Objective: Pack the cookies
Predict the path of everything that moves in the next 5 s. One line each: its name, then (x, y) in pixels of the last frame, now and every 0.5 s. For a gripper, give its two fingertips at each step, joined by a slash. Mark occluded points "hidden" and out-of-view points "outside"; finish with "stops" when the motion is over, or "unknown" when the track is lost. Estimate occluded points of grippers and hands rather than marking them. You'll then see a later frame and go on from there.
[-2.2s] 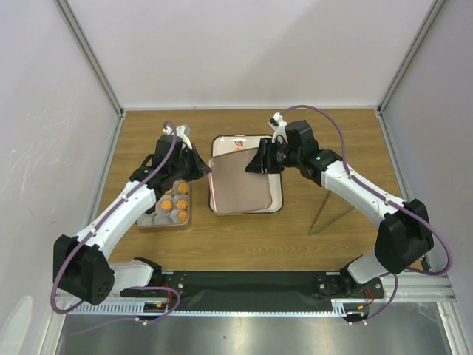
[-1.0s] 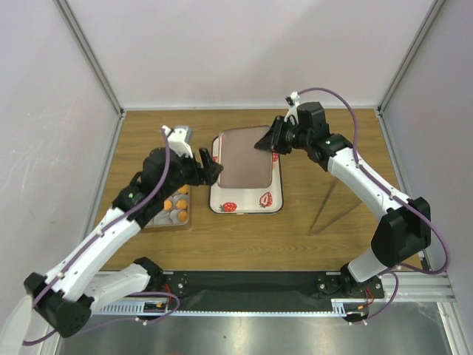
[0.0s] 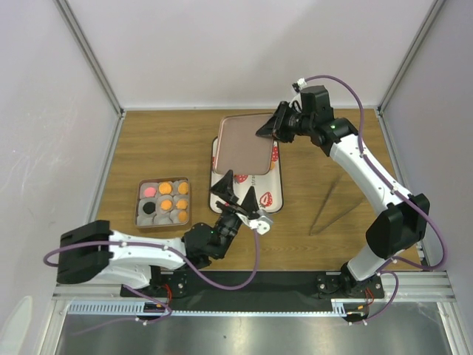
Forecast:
rose-gold tin lid: (245, 144) (244, 145) (243, 145) (239, 145) (235, 143) (234, 137) (236, 140) (238, 147) (234, 144) (233, 141) (237, 131)
robot's left gripper: (233, 170)/(252, 185) (236, 159)/(249, 171) (250, 158)/(253, 164) (243, 151)/(245, 152) (238, 148)/(239, 149) (234, 140)/(236, 142) (227, 130)/(228, 130) (232, 138)/(232, 138) (226, 135)/(227, 135) (223, 135)/(224, 134) (202, 139)/(209, 134)
robot's right gripper: (257, 133)/(259, 134) (258, 133)/(259, 134) (258, 136)/(259, 137) (253, 133)/(254, 134) (246, 126)/(258, 134) (274, 98)/(290, 102) (274, 118)/(283, 113) (260, 126)/(264, 120) (247, 131)/(247, 128) (247, 130)/(247, 130) (255, 117)/(255, 118)

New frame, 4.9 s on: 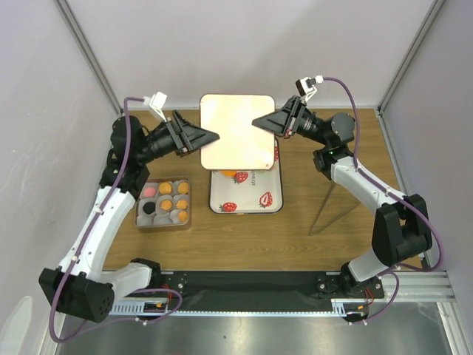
rose-gold tin lid: (237, 132) (234, 130) (193, 155) (177, 169) (175, 174) (170, 184) (167, 191) (165, 195) (167, 198) (169, 199) (171, 200)
robot's left gripper: (212, 139)/(218, 135) (156, 142)/(167, 133) (129, 184)/(129, 183) (126, 196)/(126, 196) (137, 210)/(137, 210) (142, 210)/(142, 210) (132, 204)/(132, 204) (129, 200)/(129, 200) (131, 200)/(131, 200) (133, 198)/(133, 198) (136, 197)/(137, 196)
robot's right gripper: (253, 120)/(253, 121) (246, 117)/(246, 118) (200, 143)/(200, 144) (184, 155)/(185, 156) (182, 161)/(183, 162) (177, 171)/(177, 173) (174, 176)/(174, 177) (171, 181)/(172, 182) (173, 184)/(174, 185) (175, 186)/(176, 187) (185, 184)/(187, 186)

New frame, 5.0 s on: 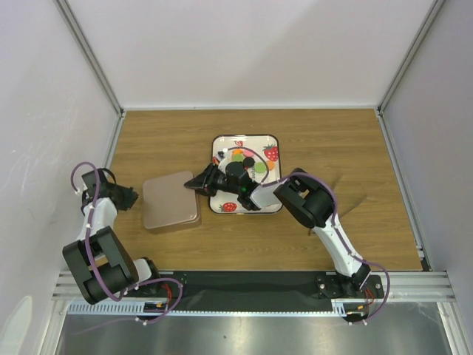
robot's left gripper: (136, 197)/(137, 196) (138, 197)/(138, 195) (136, 201)/(139, 193) (131, 202)/(138, 188) (138, 212)/(146, 198) (142, 210)/(150, 197) (143, 209)/(151, 196) (144, 202)/(152, 190) (144, 198)/(152, 187) stops
robot's right gripper: (186, 184)/(188, 186) (198, 180)/(200, 183) (202, 174)/(207, 180) (197, 179)/(209, 182) (184, 183)/(197, 181) (184, 186)/(198, 183) (183, 186)/(197, 184) stops

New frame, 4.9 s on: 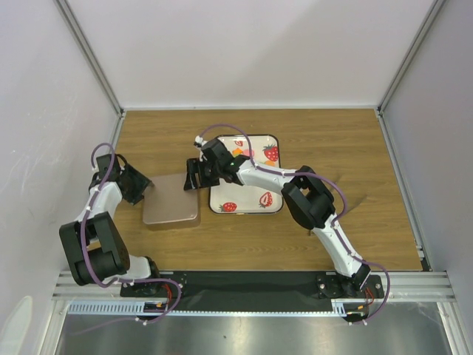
robot's left gripper: (144, 196)/(152, 185) (144, 193)/(152, 183) (145, 191)/(152, 180) (145, 190)/(152, 179) (145, 191)/(152, 179) (145, 189)/(152, 178) (145, 189)/(153, 178) (144, 194)/(152, 180) (137, 200)/(148, 185) (130, 178)/(141, 164) (155, 158)/(172, 151)
robot's right gripper: (186, 189)/(199, 187) (186, 189)/(199, 187) (185, 189)/(199, 187) (187, 188)/(202, 185) (192, 175)/(205, 176) (190, 179)/(199, 180) (191, 179)/(200, 179) (187, 183)/(200, 182) (184, 186)/(198, 184) (186, 180)/(201, 177) (224, 142)/(244, 140)

